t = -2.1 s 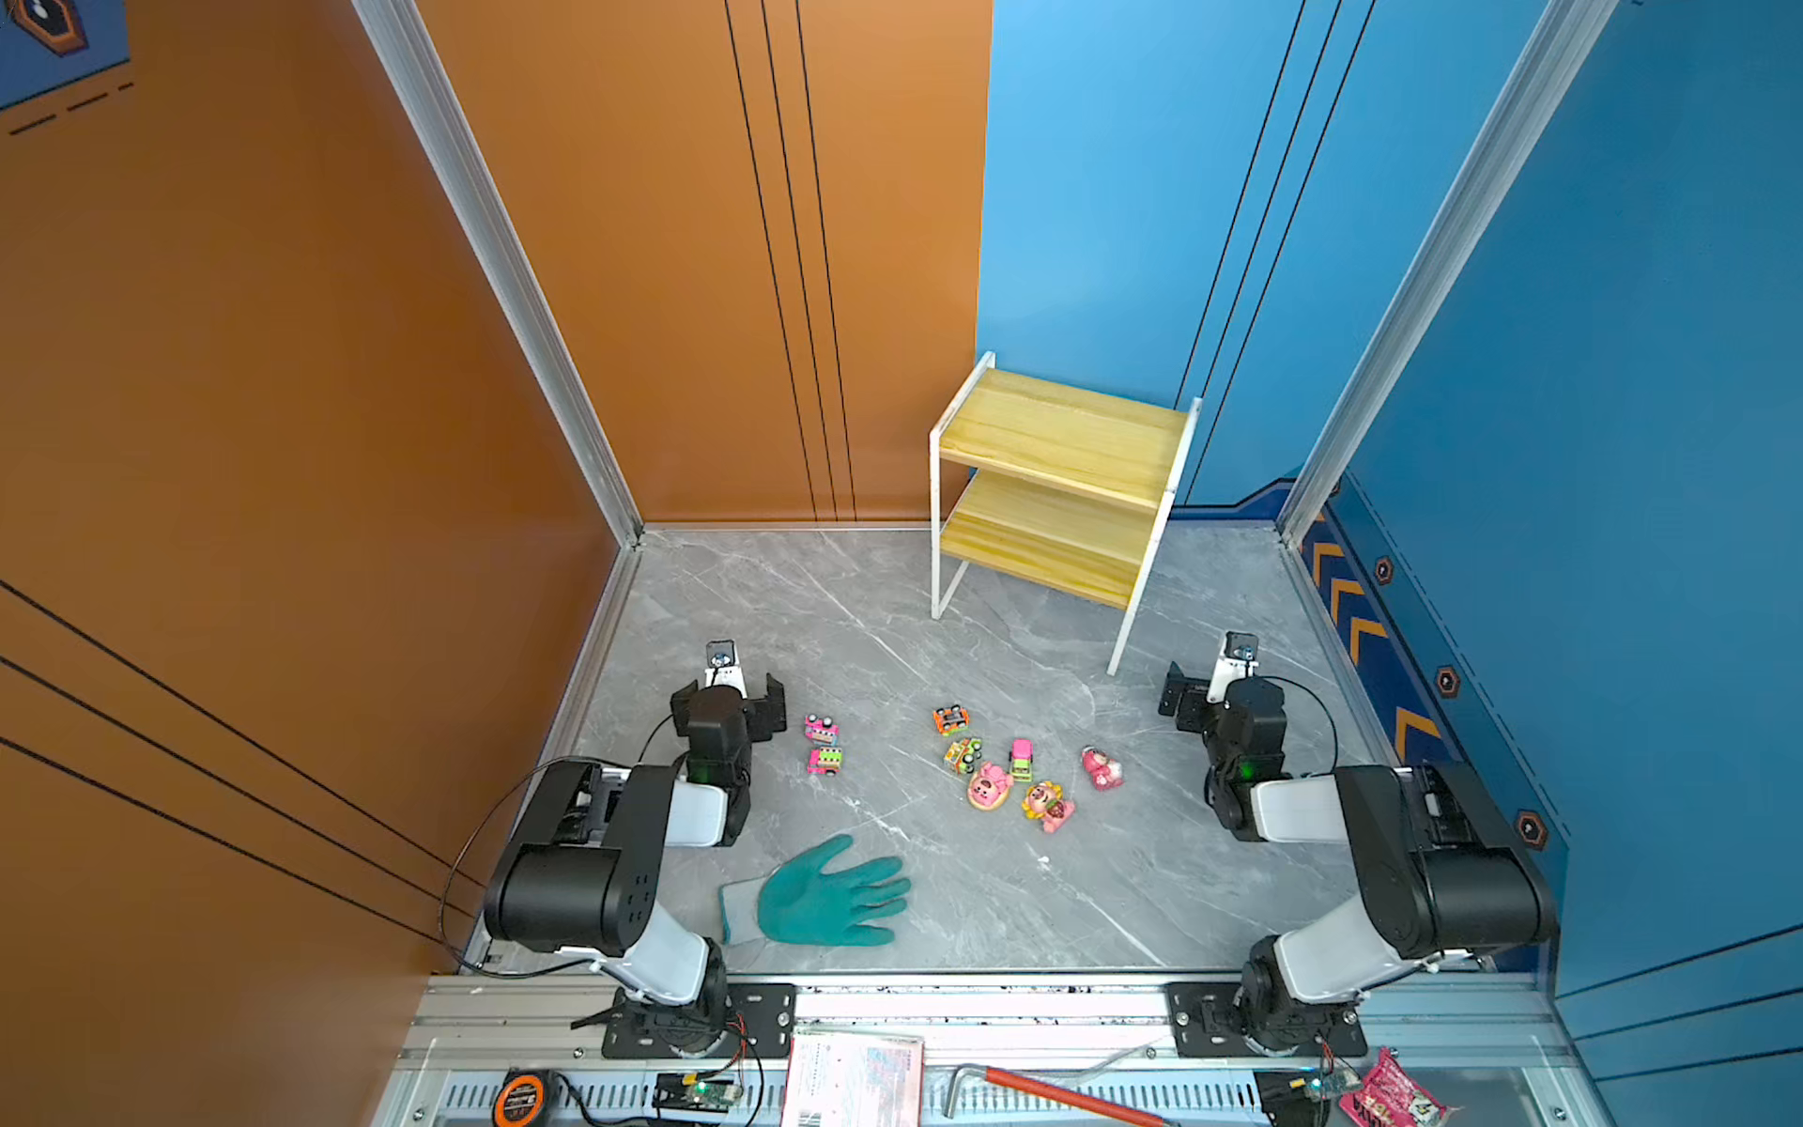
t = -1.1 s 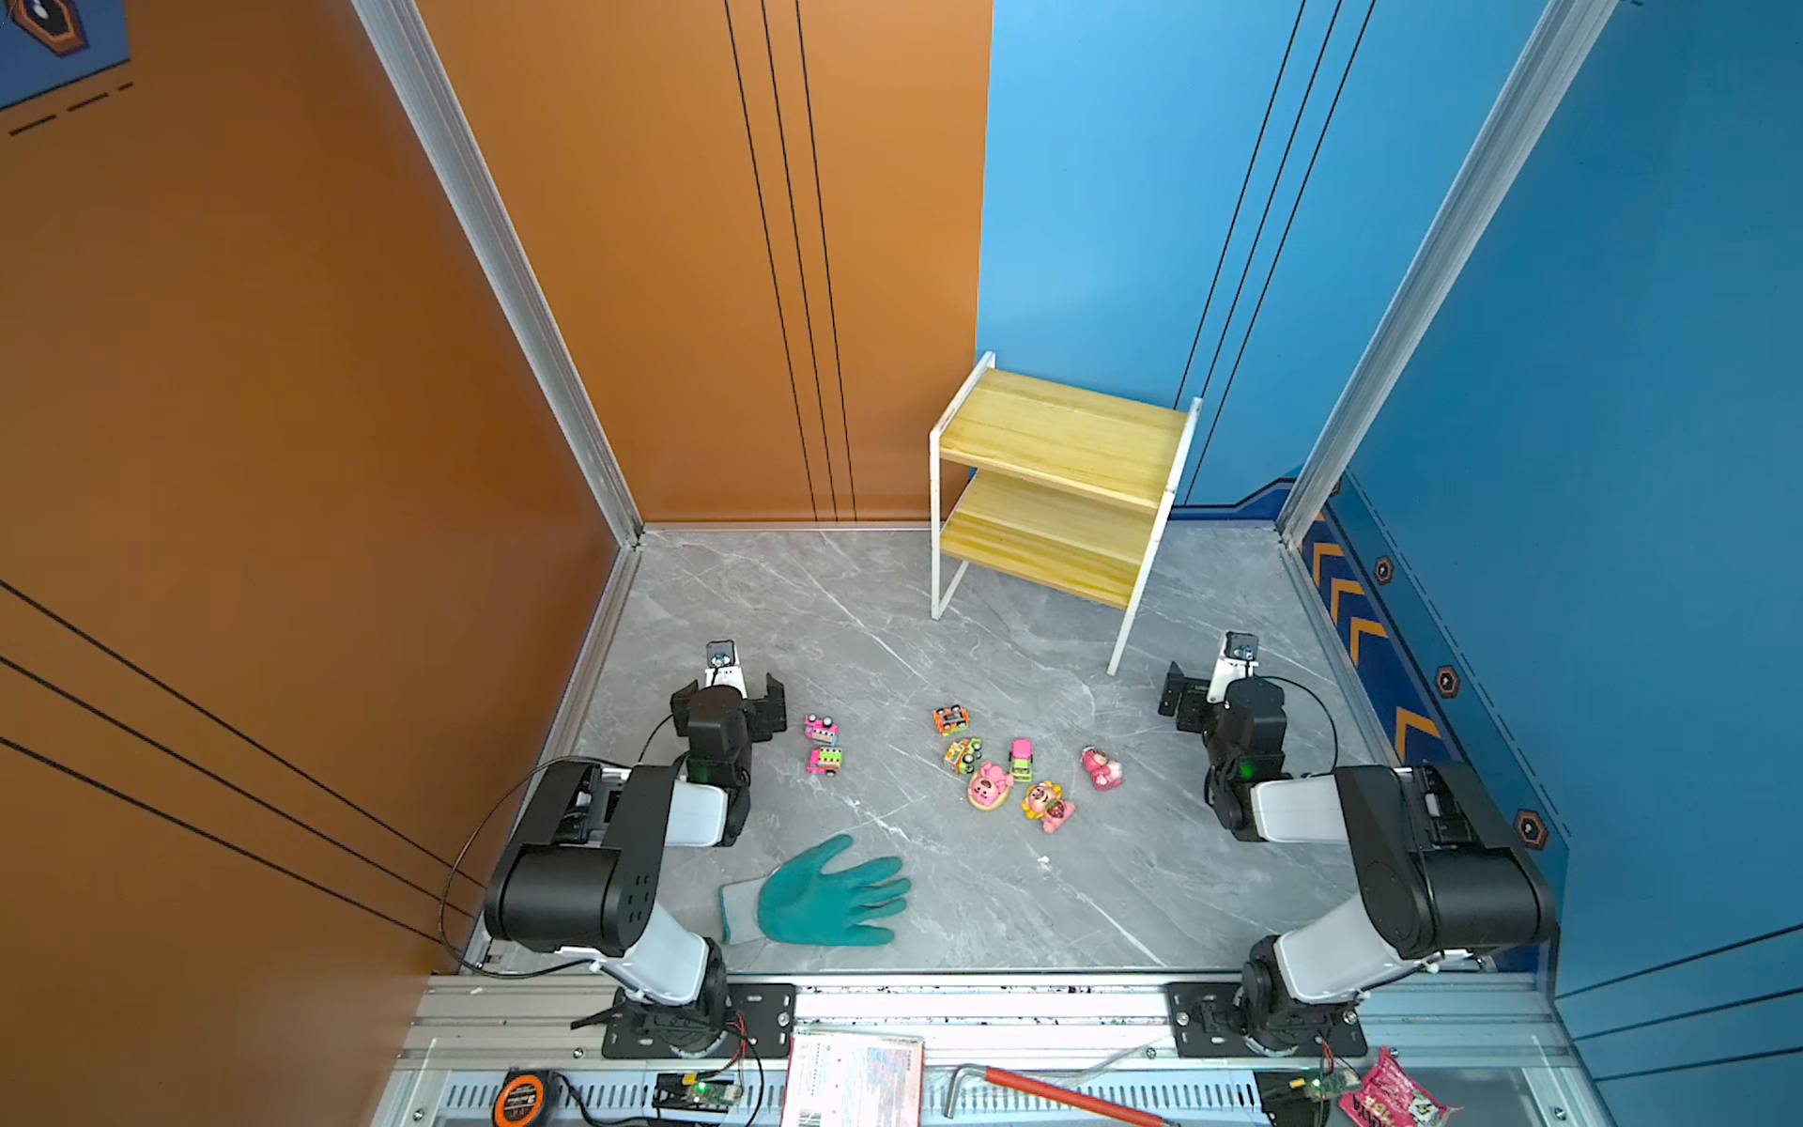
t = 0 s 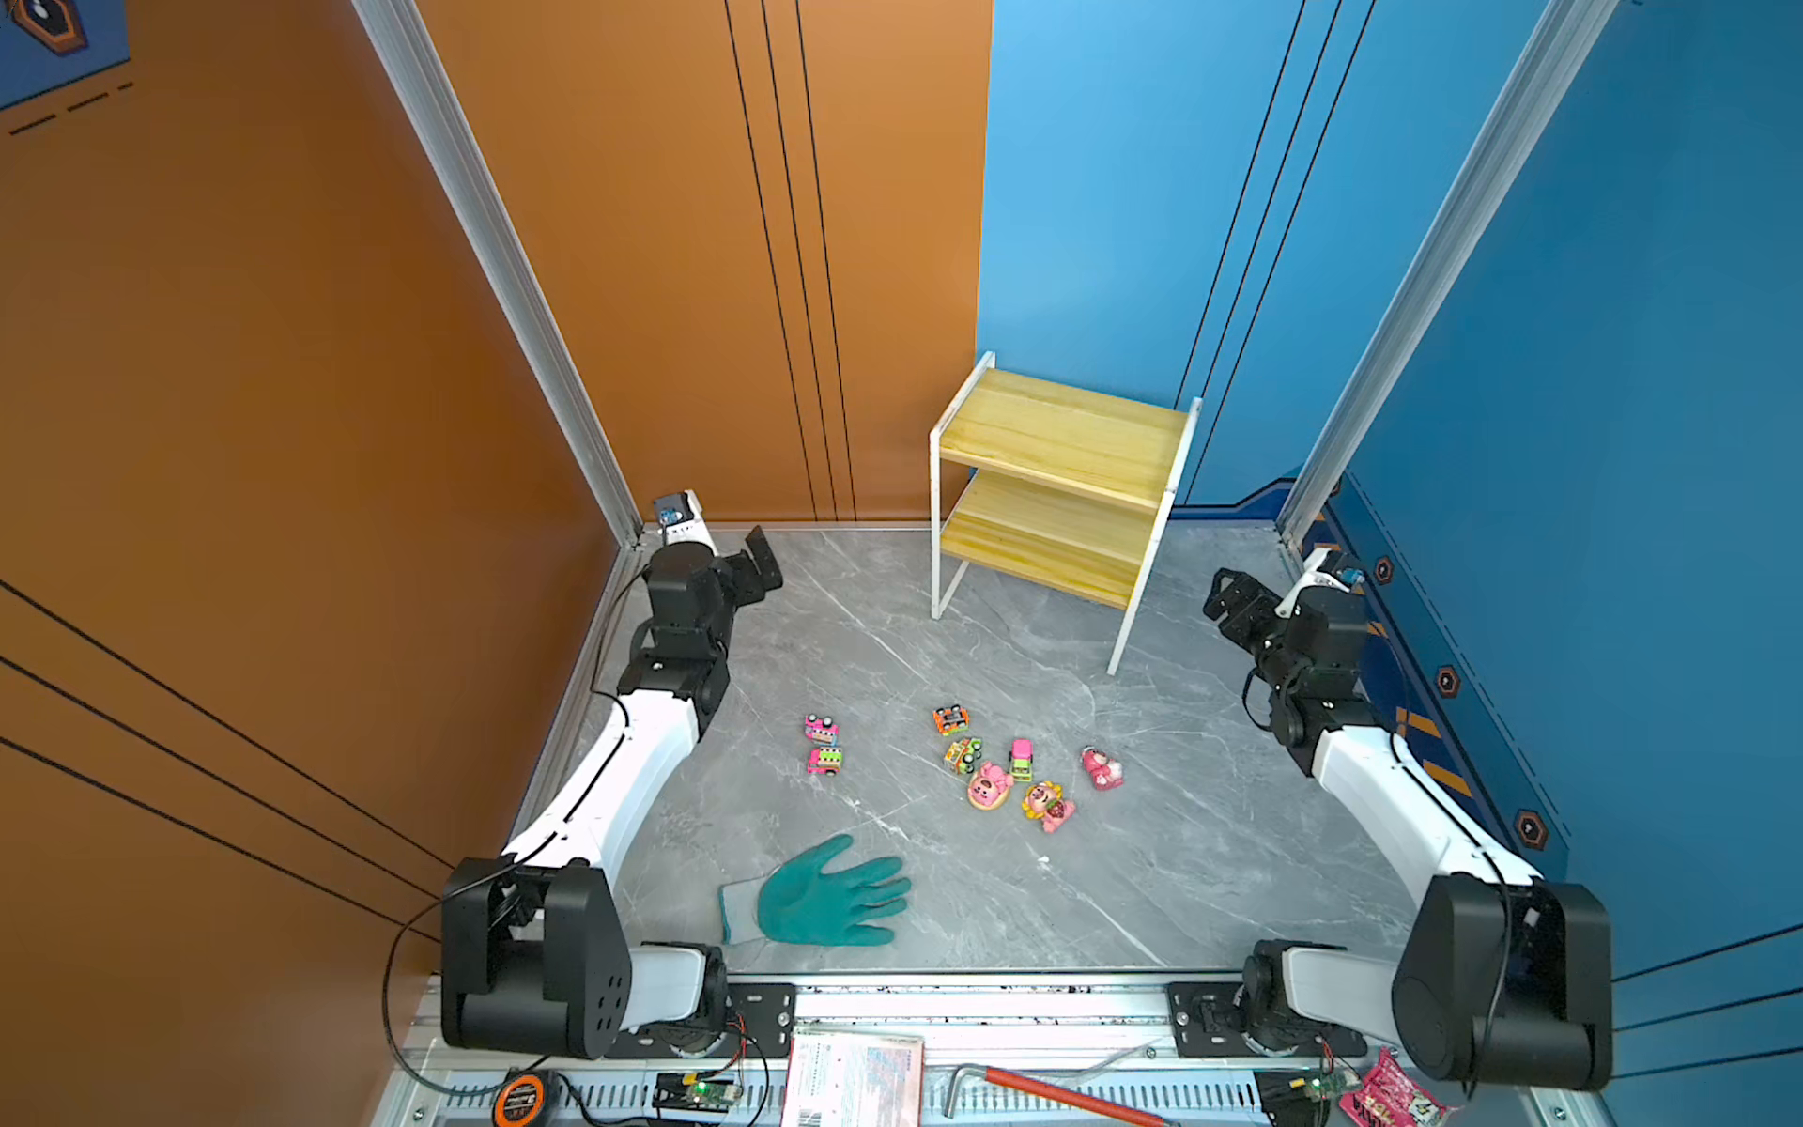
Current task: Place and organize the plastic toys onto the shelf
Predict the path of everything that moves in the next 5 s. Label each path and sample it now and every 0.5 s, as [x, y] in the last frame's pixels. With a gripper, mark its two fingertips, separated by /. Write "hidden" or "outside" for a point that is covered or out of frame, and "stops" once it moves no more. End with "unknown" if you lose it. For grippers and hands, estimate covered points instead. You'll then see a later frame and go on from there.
wooden shelf with white frame: [1059, 490] [1059, 490] [1059, 490] [1051, 490] [1048, 490] [1009, 501] [977, 512] [992, 524] [1000, 504] [1017, 499] [1017, 499]
robot's left gripper: [690, 547]/[761, 529] [797, 562]/[844, 541] [804, 571]/[849, 552] [803, 579]/[850, 559] [800, 585]/[848, 565] [806, 588]/[856, 570] [805, 592]/[858, 575] [822, 590]/[875, 579] [853, 576]/[904, 572] [883, 575]/[934, 576] [845, 594]/[905, 596]
robot's right gripper: [1219, 573]/[1268, 608] [1168, 553]/[1179, 590] [1144, 535]/[1142, 560] [1130, 541]/[1129, 547] [1127, 540]/[1125, 545] [1109, 546]/[1108, 551] [1057, 568]/[1055, 573] [1081, 566]/[1080, 571] [1081, 534]/[1080, 545] [1092, 502]/[1093, 526] [1158, 482]/[1169, 521]

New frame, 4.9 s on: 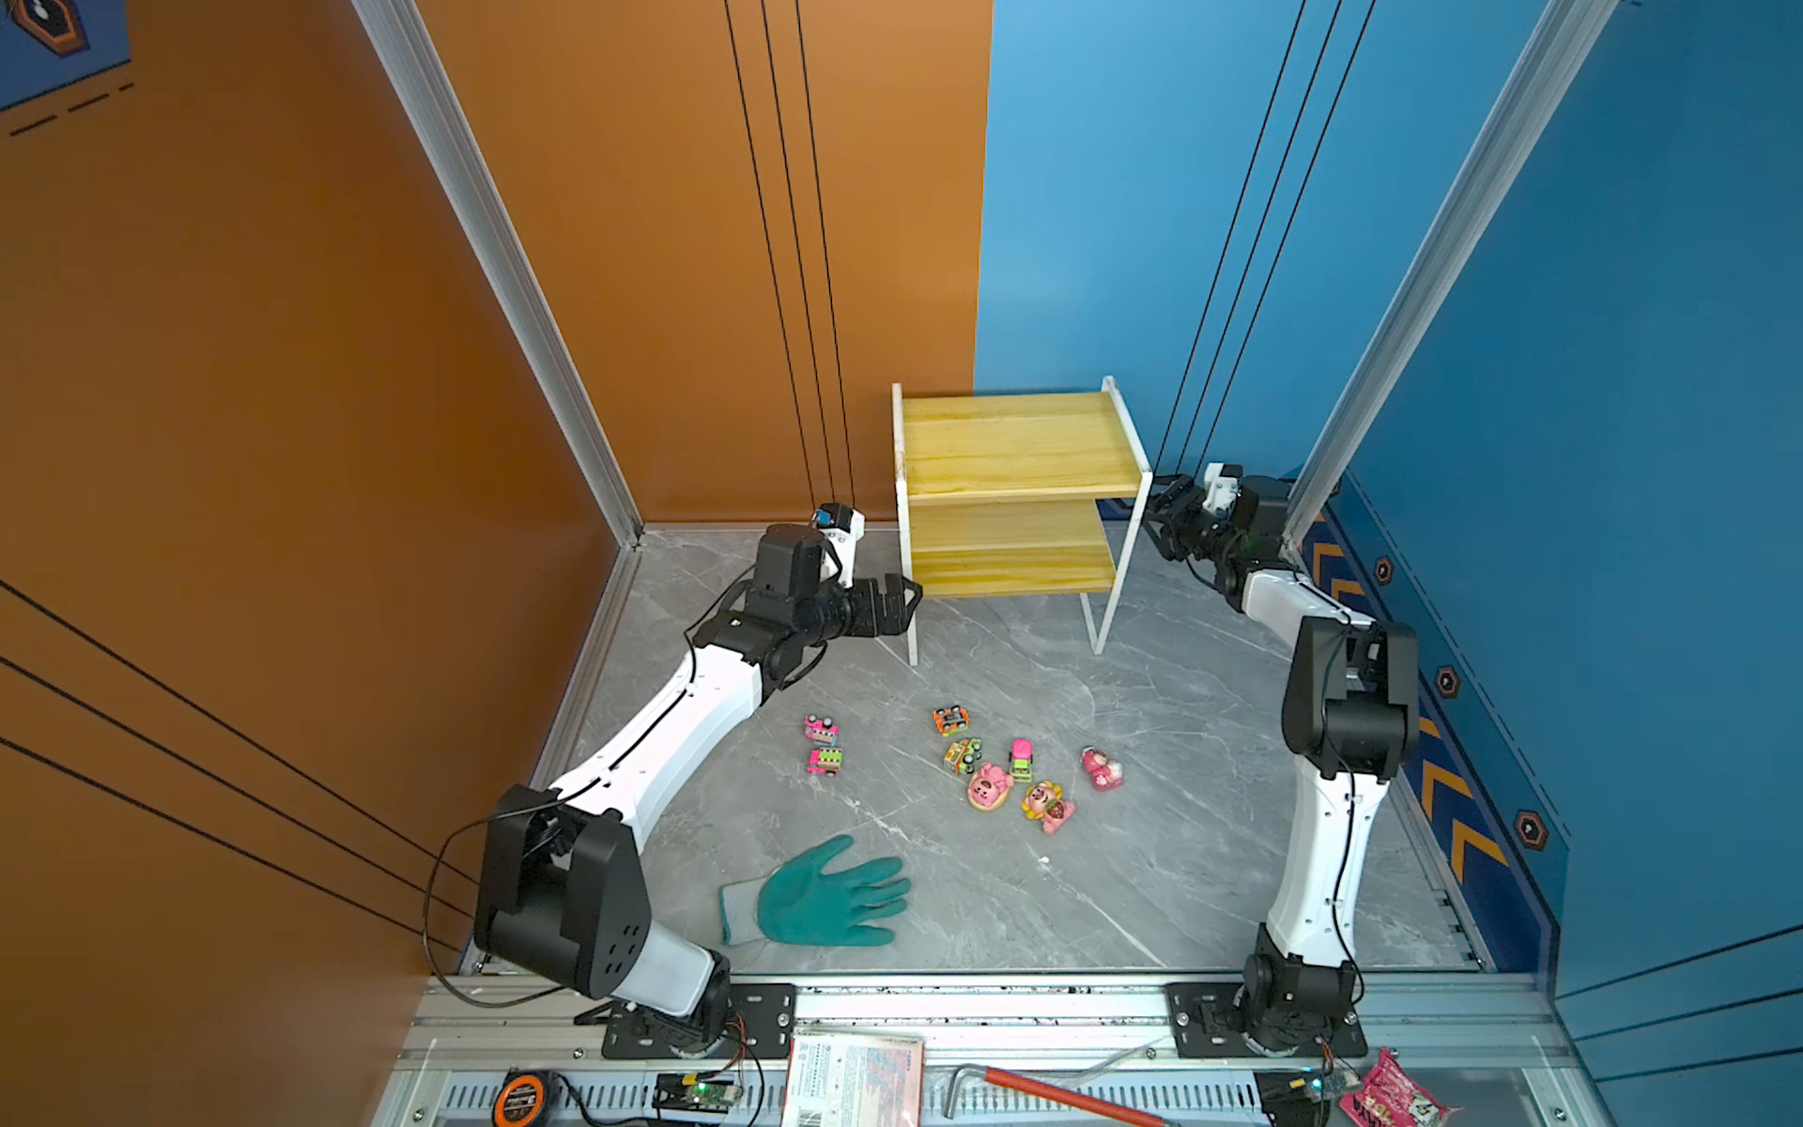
robot's left gripper: [860, 586]/[918, 588] [780, 636]/[848, 634] [791, 702]/[856, 695] [836, 732]/[899, 731] [849, 733]/[911, 735] [852, 727]/[914, 729] [853, 721]/[915, 723] [855, 717]/[916, 719] [860, 705]/[921, 706] stops
robot's right gripper: [1135, 479]/[1143, 513] [1219, 528]/[1256, 568] [1068, 738]/[1123, 740] [1087, 761]/[1135, 764] [1078, 763]/[1111, 766] [1070, 767]/[1100, 767] [1070, 749]/[1093, 747] [1072, 760]/[1104, 757] [1065, 760]/[1096, 763] stops

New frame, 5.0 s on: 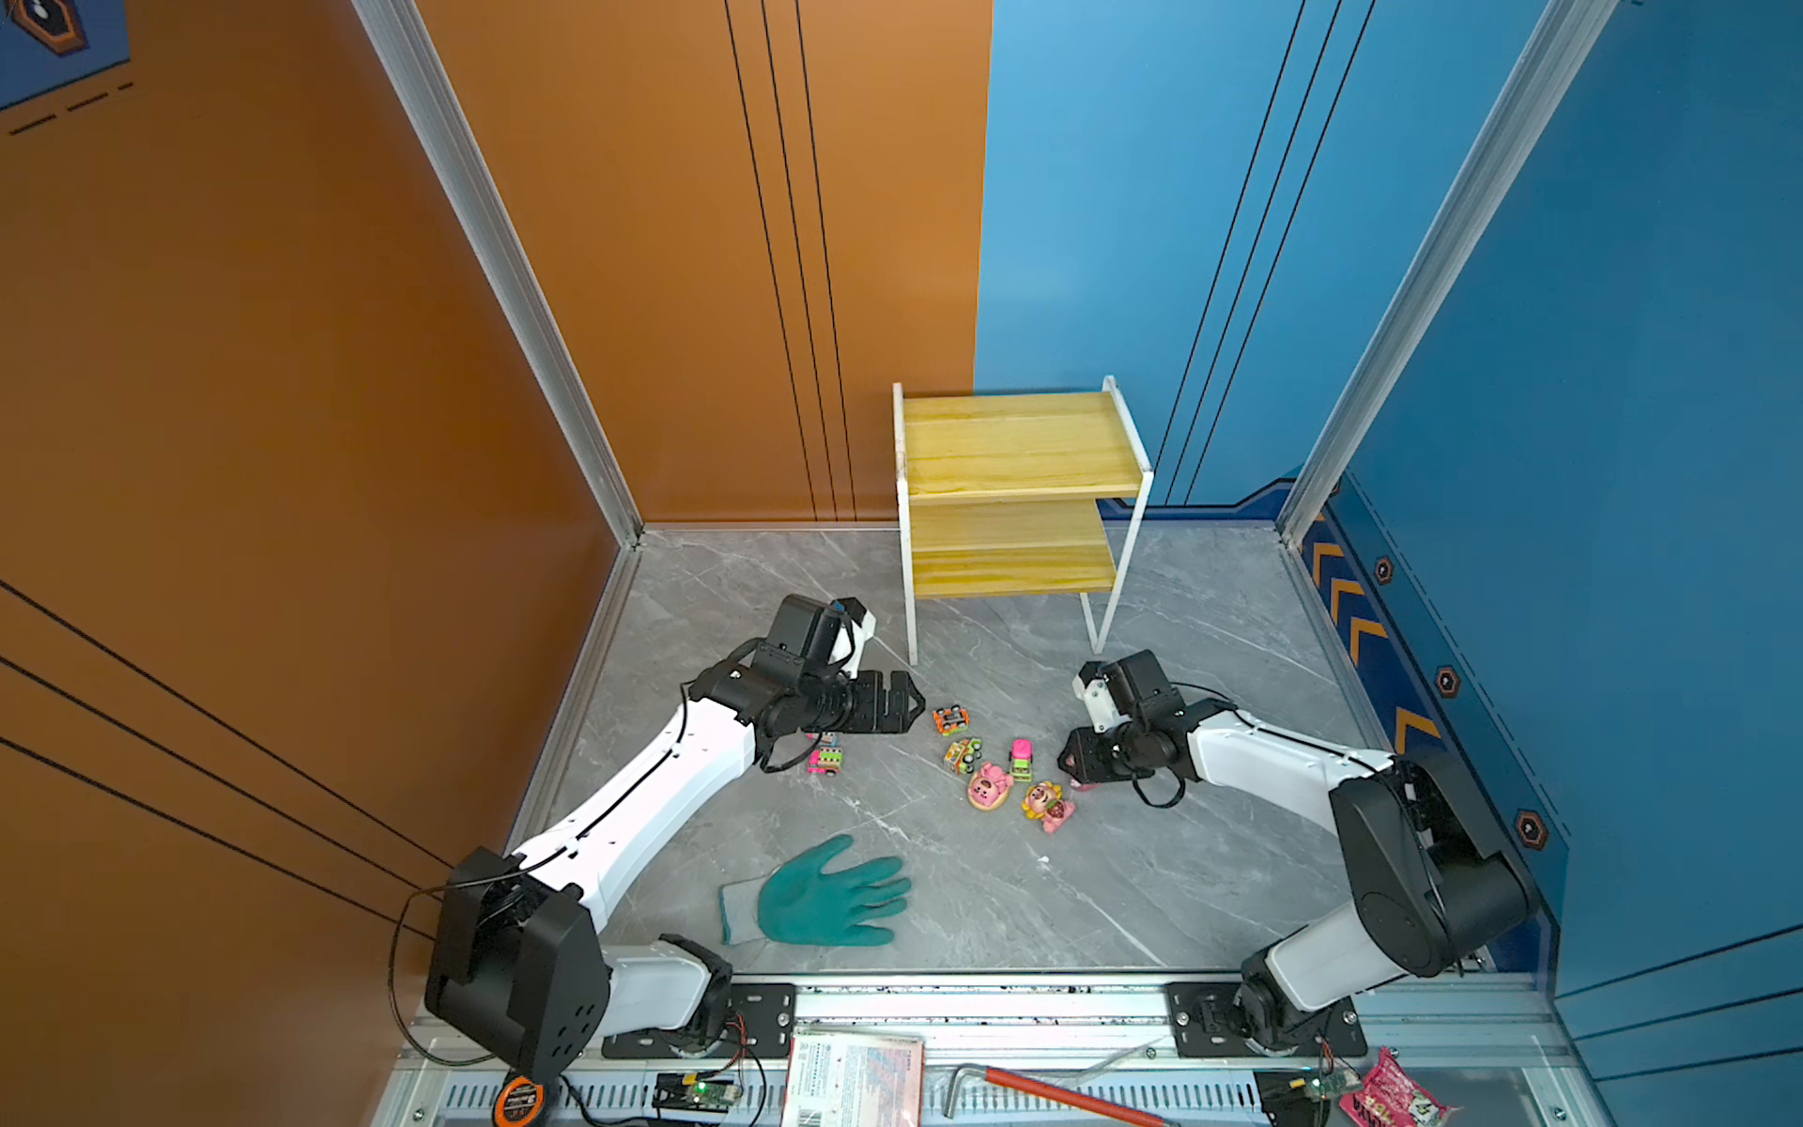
pink and white figurine: [1079, 769] hidden [1079, 642] [1067, 592] [1066, 557] stops
robot's left gripper: [864, 702]/[924, 701] [858, 698]/[920, 697] [829, 669]/[889, 662] [823, 668]/[881, 660] [815, 657]/[870, 647] stops
robot's right gripper: [1062, 764]/[1083, 763] [1069, 735]/[1092, 732] [1065, 639]/[1090, 637] [1043, 592]/[1068, 590] [1050, 545]/[1075, 546] [1058, 537]/[1082, 539] [1058, 540]/[1083, 542] [1056, 542]/[1083, 545] [1052, 542]/[1085, 545] stops

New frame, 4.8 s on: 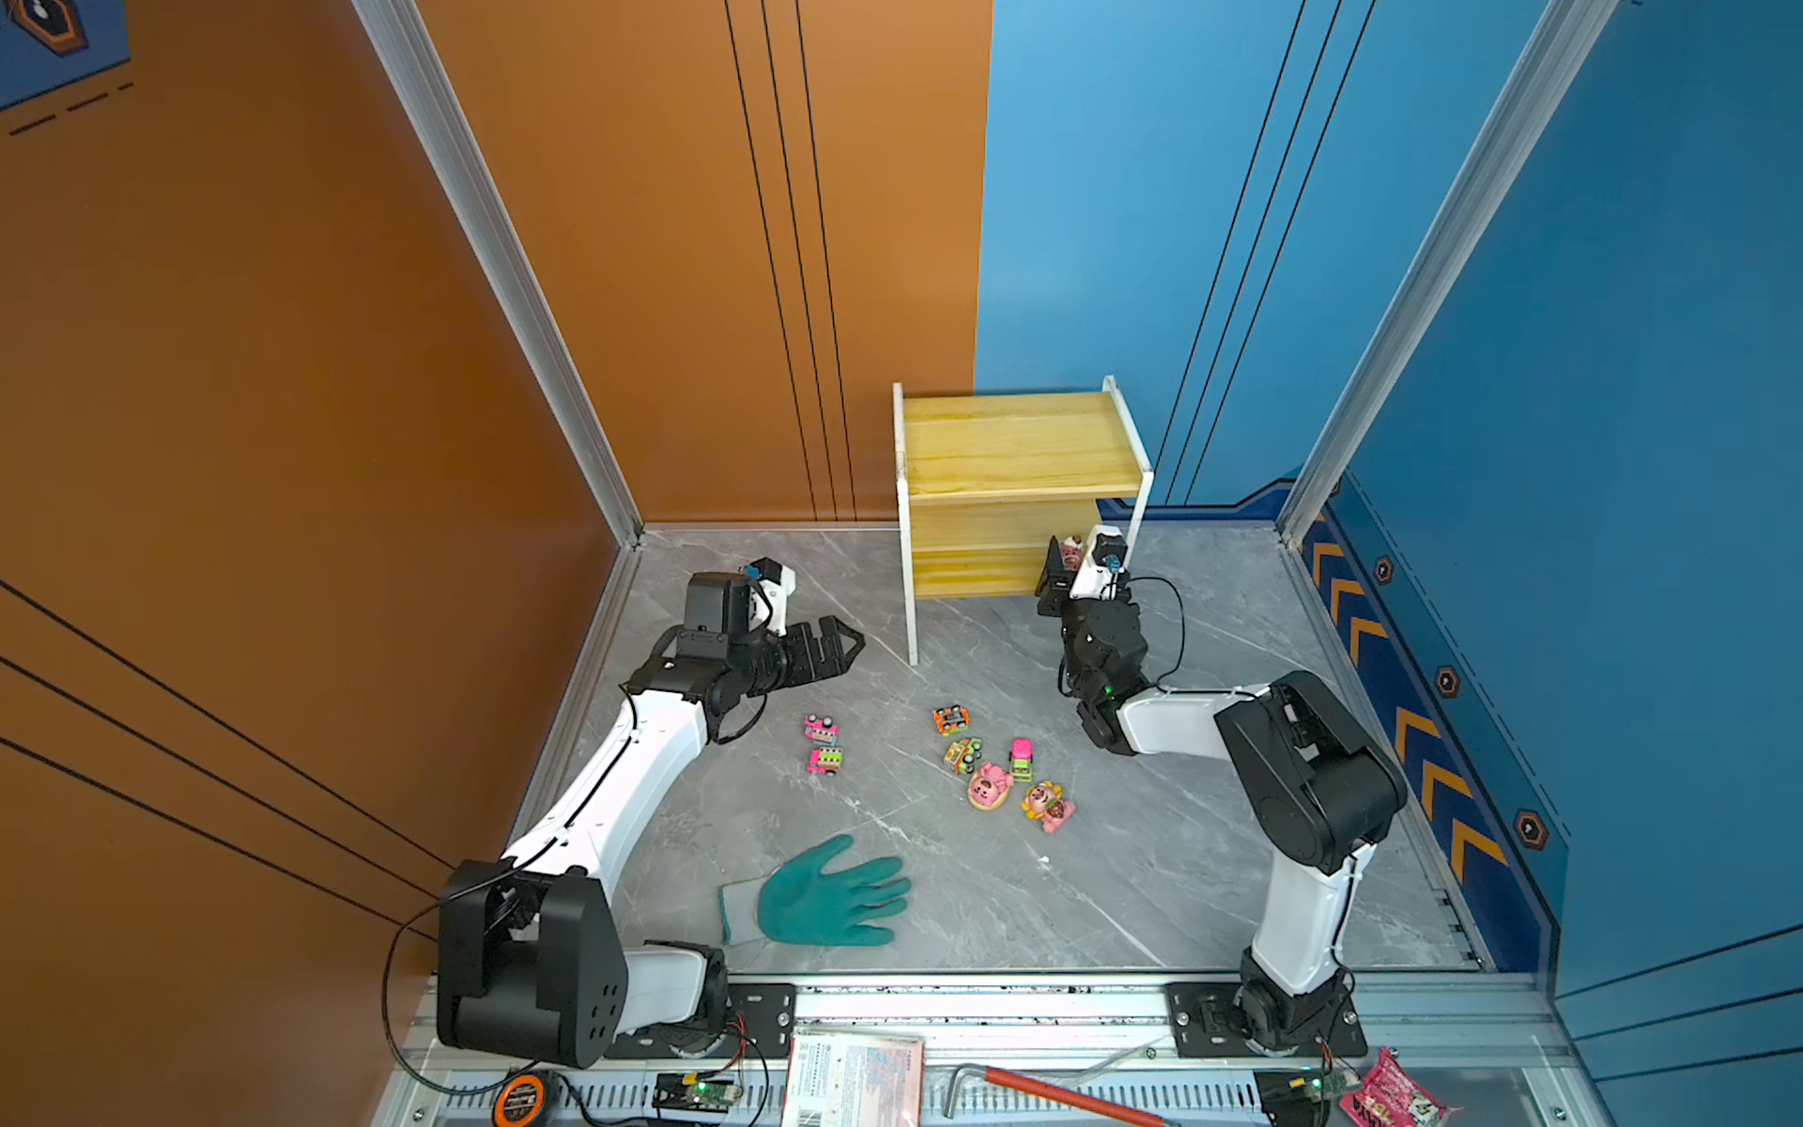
yellow sunflower figurine: [1048, 806] [1048, 806] [1048, 806] [1048, 806] [1048, 806] [1048, 806] [1048, 806] [1048, 806] hidden [1076, 721] [1065, 688]
robot's left gripper: [808, 652]/[861, 638] [803, 656]/[856, 642] [798, 660]/[853, 645] [816, 670]/[874, 665] [817, 674]/[877, 671] stops
robot's right gripper: [1054, 539]/[1097, 544] [1061, 570]/[1111, 572] [1053, 660]/[1105, 648] [1029, 758]/[1079, 728] [1016, 807]/[1060, 758] [1024, 837]/[1062, 782] [1035, 828]/[1070, 781] [1035, 818]/[1056, 791] [1033, 793]/[1058, 766] [1049, 731]/[1084, 714] [1052, 688]/[1091, 678]

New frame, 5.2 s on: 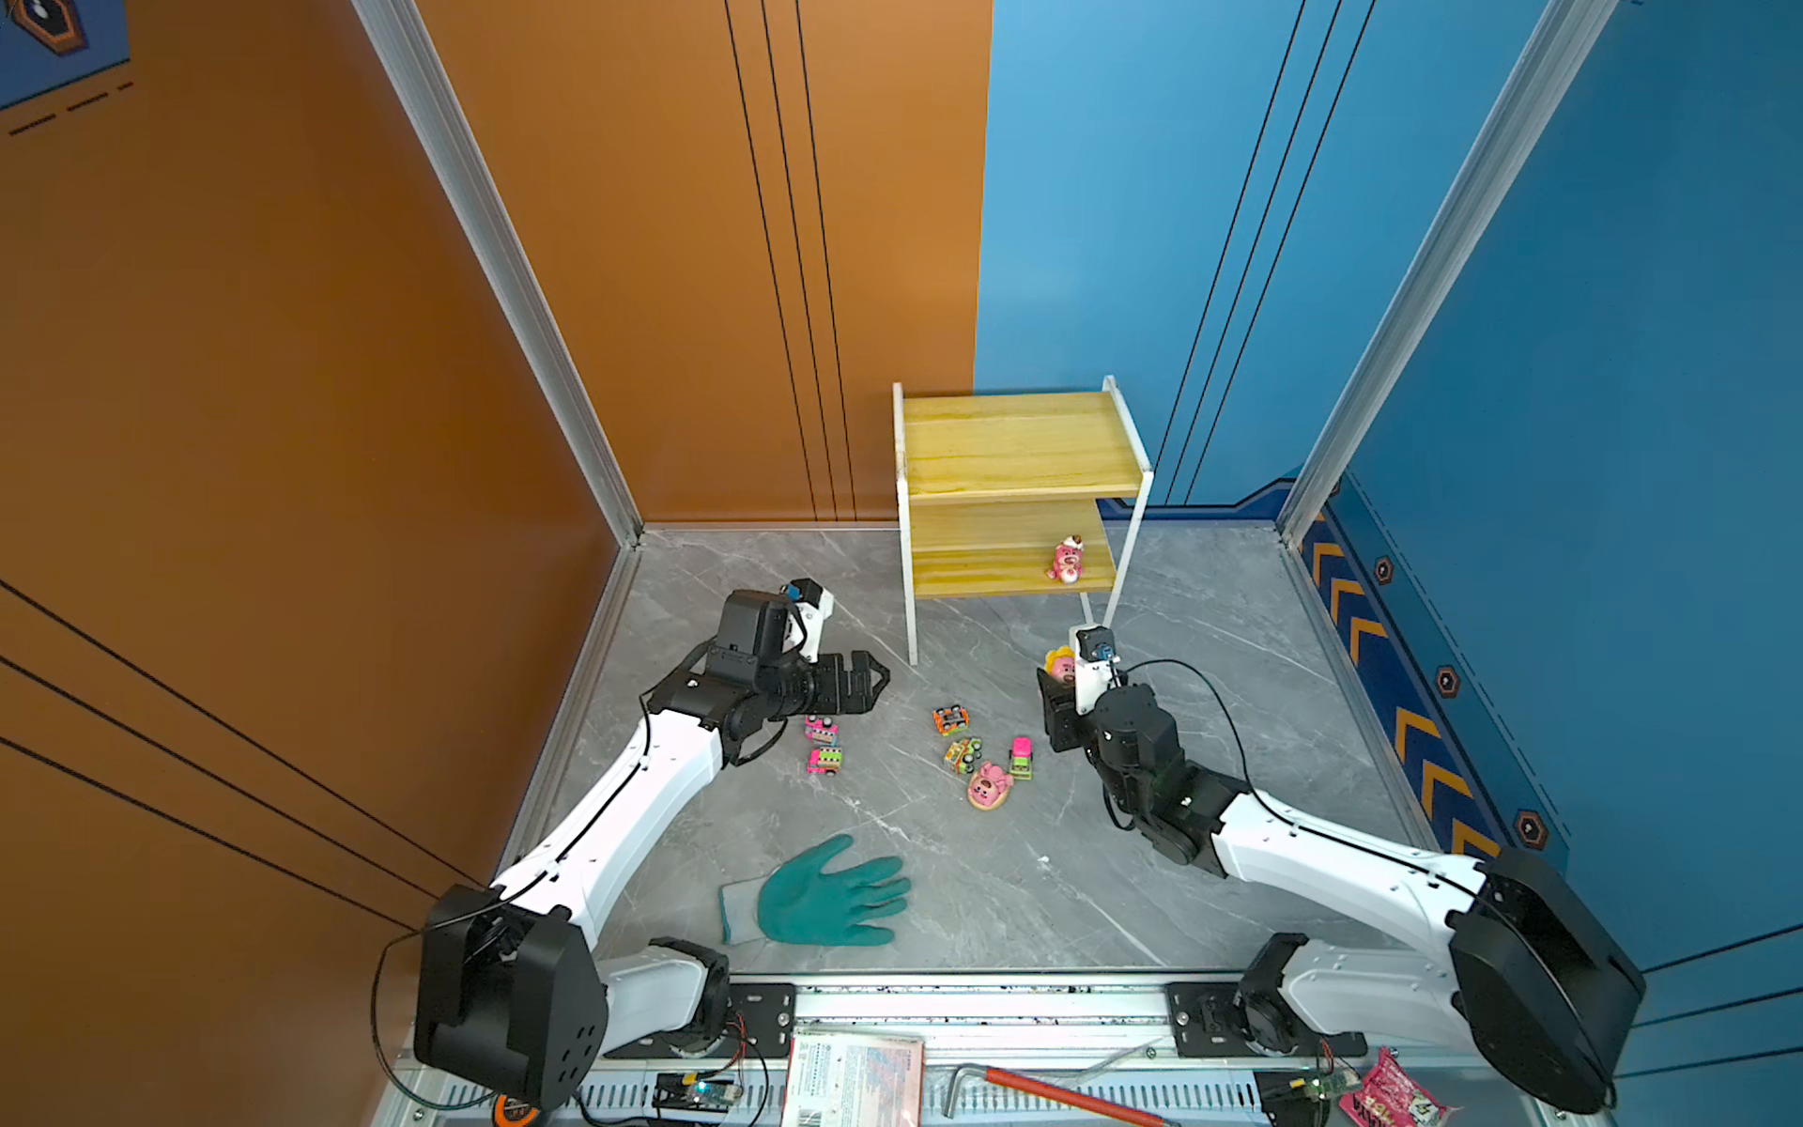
yellow sunflower figurine: [1059, 671] [1017, 600] [1017, 562] stops
robot's left gripper: [828, 673]/[887, 673] [803, 665]/[862, 656] stops
robot's right gripper: [1041, 672]/[1080, 663] [999, 599]/[1038, 591] [995, 554]/[1034, 549] [991, 547]/[1030, 542] [999, 542]/[1037, 538] [998, 552]/[1035, 547] [998, 551]/[1035, 547] [1001, 552]/[1038, 549] [998, 551]/[1041, 547] stops

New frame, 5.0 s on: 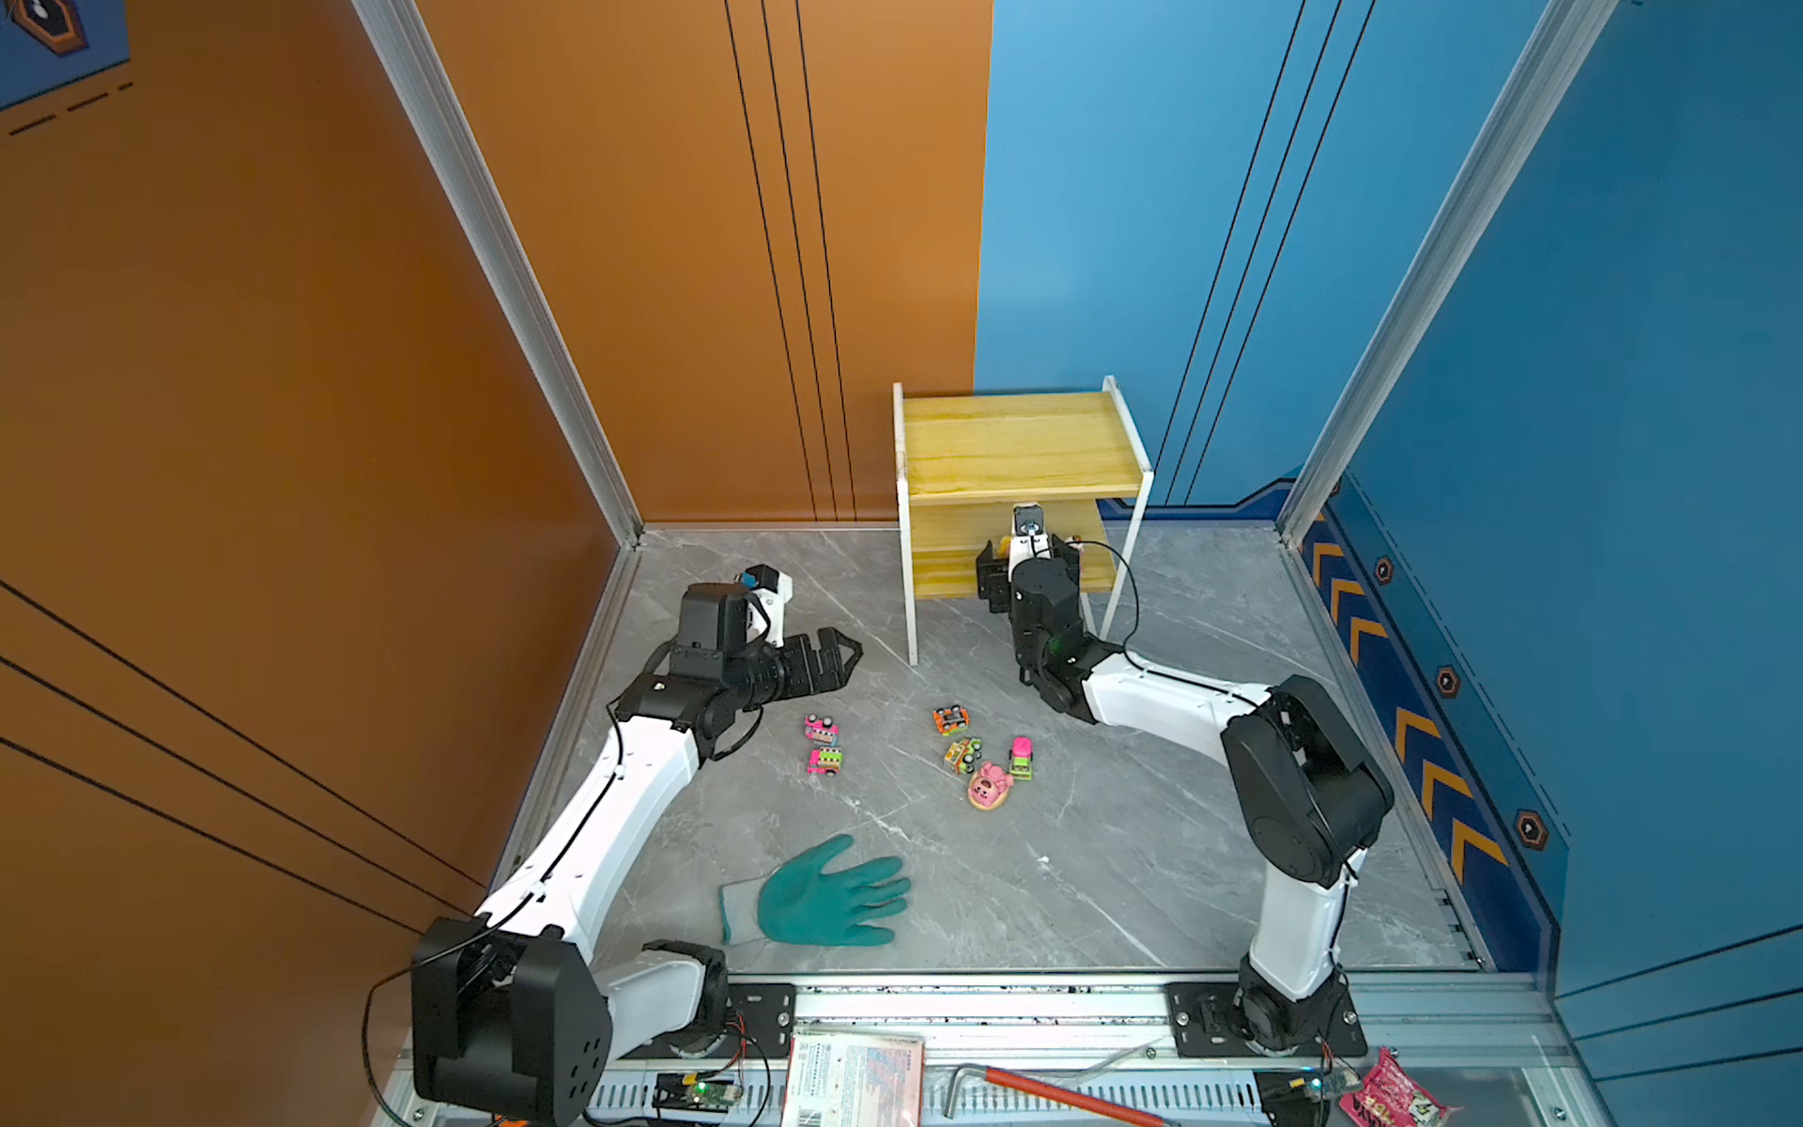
robot's left gripper: [802, 658]/[859, 647] [802, 658]/[860, 647] [801, 659]/[858, 648] [812, 662]/[868, 654] [833, 675]/[893, 674] stops
robot's right gripper: [992, 543]/[1052, 538] [995, 526]/[1057, 523] [1013, 544]/[1077, 539] [1003, 654]/[1066, 639] [977, 768]/[1025, 729] [968, 811]/[1002, 759] [971, 818]/[999, 767] [978, 807]/[999, 773] [1010, 763]/[1042, 741] [1073, 739]/[1114, 747] [1066, 736]/[1106, 762]

